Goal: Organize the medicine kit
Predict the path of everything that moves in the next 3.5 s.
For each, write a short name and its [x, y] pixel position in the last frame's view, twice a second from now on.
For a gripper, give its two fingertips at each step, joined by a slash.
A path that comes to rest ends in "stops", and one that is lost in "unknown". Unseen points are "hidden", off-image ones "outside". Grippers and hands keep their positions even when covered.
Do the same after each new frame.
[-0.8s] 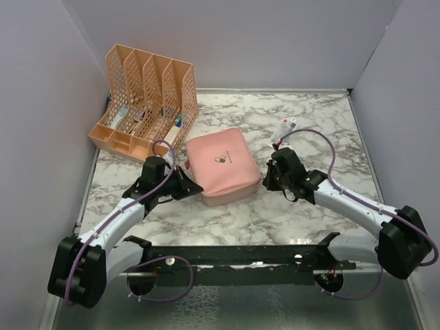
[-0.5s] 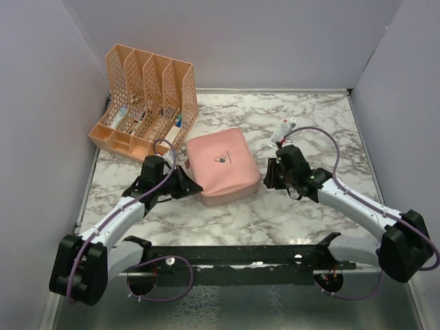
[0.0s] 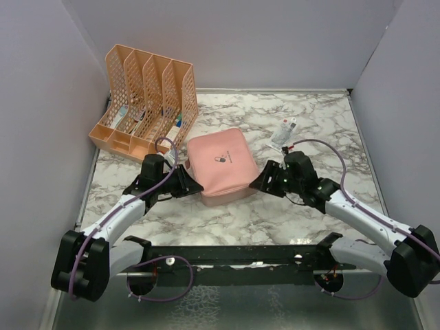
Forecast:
pink medicine pouch: [223, 166] [223, 166] [223, 166] [222, 169] [226, 180] [229, 186] [230, 182] [230, 177]
robot's left gripper: [201, 189]/[203, 188] [201, 189]/[204, 187] [201, 189]/[204, 187] [197, 186]/[205, 183] [184, 155]/[201, 156] [193, 174]/[200, 173] [198, 168]/[200, 167] [178, 157]/[194, 153]
robot's right gripper: [250, 185]/[260, 189] [241, 188]/[249, 196] [237, 184]/[245, 192] [242, 187]/[244, 188] [259, 187]/[261, 187] [263, 174]/[265, 174] [266, 169]/[267, 169] [264, 158]/[285, 159]

